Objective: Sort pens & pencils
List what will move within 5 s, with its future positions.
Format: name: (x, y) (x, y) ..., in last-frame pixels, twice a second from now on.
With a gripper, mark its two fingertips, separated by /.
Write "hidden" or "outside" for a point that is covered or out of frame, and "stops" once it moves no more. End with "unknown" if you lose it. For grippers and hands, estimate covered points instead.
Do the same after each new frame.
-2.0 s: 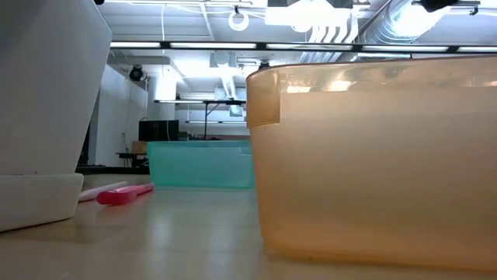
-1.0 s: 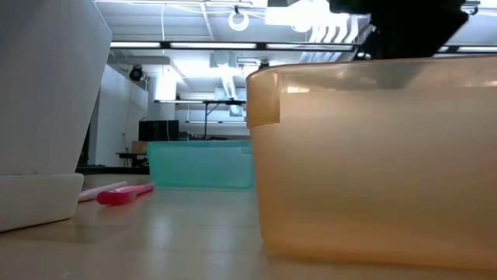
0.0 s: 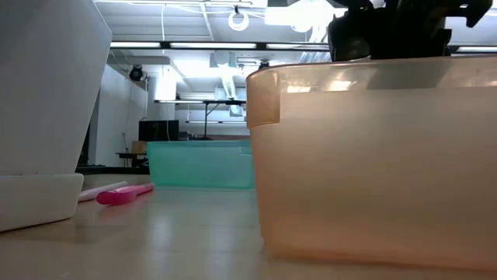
robot's left gripper: (106, 43)/(104, 31) (106, 43)/(104, 31) (104, 48)/(95, 40) (112, 79)/(101, 74) (121, 102)/(105, 102) (134, 113)/(119, 112) (132, 123)/(127, 119) (135, 121)/(139, 115) (126, 136)/(136, 131) (112, 141)/(131, 136) (111, 142)/(131, 138)
robot's right gripper: (395, 136)/(394, 136) (397, 133)/(392, 138) (315, 92)/(319, 100) (307, 47)/(313, 53) (309, 31)/(315, 38) (310, 36)/(317, 43) (312, 39)/(318, 44) (311, 38)/(317, 43) (312, 32)/(317, 37) stops

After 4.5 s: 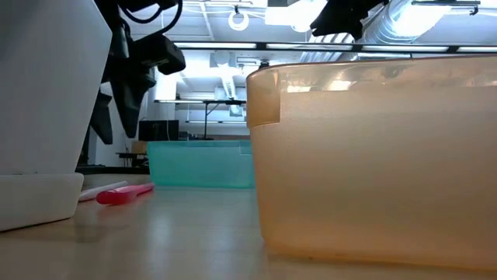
robot's left gripper: (112, 141)/(131, 136) (111, 142)/(131, 138) (135, 151)/(154, 150) (120, 157)/(142, 158) (105, 157)/(127, 159) (107, 166)/(131, 167) (99, 175)/(124, 177) (99, 177)/(124, 179) (105, 190)/(131, 191) (100, 188)/(125, 190) (100, 188)/(126, 190)
robot's right gripper: (311, 28)/(314, 34) (313, 29)/(314, 35) (316, 33)/(317, 39) (317, 32)/(317, 38) stops

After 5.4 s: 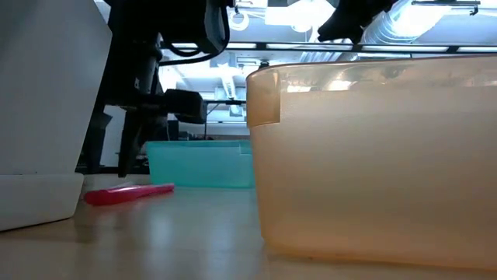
pale pink pen: (108, 191) (108, 191) (108, 191) (108, 191) (108, 191) (108, 191) (113, 191) (118, 191) stops
robot's left gripper: (98, 169)/(122, 173) (106, 170)/(130, 173) (111, 176)/(135, 178) (112, 175)/(136, 177) (108, 178)/(132, 180) (109, 185)/(133, 187) (114, 186)/(126, 186) (123, 185)/(128, 185) (124, 187)/(129, 187) (123, 192)/(129, 192) (117, 193)/(133, 193)

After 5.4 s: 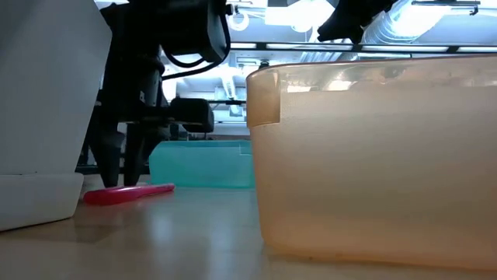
pale pink pen: (119, 191) (115, 191) (132, 161) (149, 132) (195, 105) (238, 80) (269, 62) (295, 39) hidden hidden hidden
robot's left gripper: (114, 190)/(127, 191) (115, 189)/(120, 189) (131, 160)/(135, 160) (159, 130)/(162, 130) (199, 100)/(204, 99) (240, 83)/(244, 81) (271, 66)/(275, 63) (295, 46)/(299, 42) (301, 41)/(308, 33) (287, 54)/(301, 41) (212, 91)/(223, 86)

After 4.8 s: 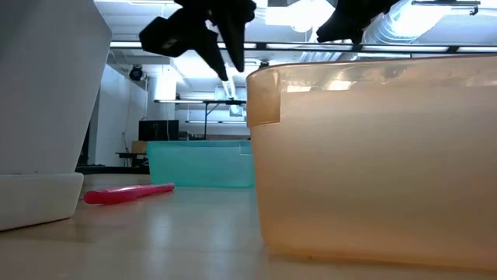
robot's left gripper: (229, 81)/(240, 75) (187, 121)/(200, 118) (164, 134)/(180, 135) (157, 141)/(173, 142) (148, 155)/(163, 157) (140, 171)/(157, 174) (136, 179)/(153, 182) (131, 185)/(148, 188) (134, 185)/(151, 188) (137, 185)/(154, 188) (138, 185)/(156, 188)

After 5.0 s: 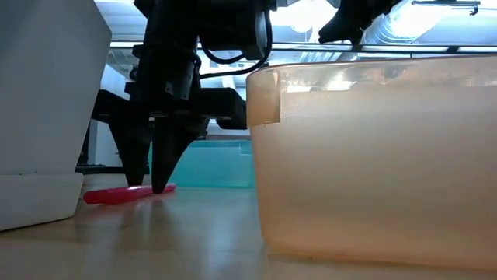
hot pink pen: (128, 194) (128, 194) (128, 194) (128, 194) (143, 184) (149, 186) (152, 190) (152, 191) (152, 191) (150, 191) (148, 192)
robot's left gripper: (138, 185)/(156, 188) (138, 185)/(155, 188) (137, 189)/(154, 192) (136, 190)/(153, 193) (149, 188)/(151, 188) (176, 145)/(179, 146) (166, 155)/(169, 156) (162, 172)/(169, 173) (154, 180)/(166, 182) (153, 184)/(163, 186) (151, 190)/(161, 191)

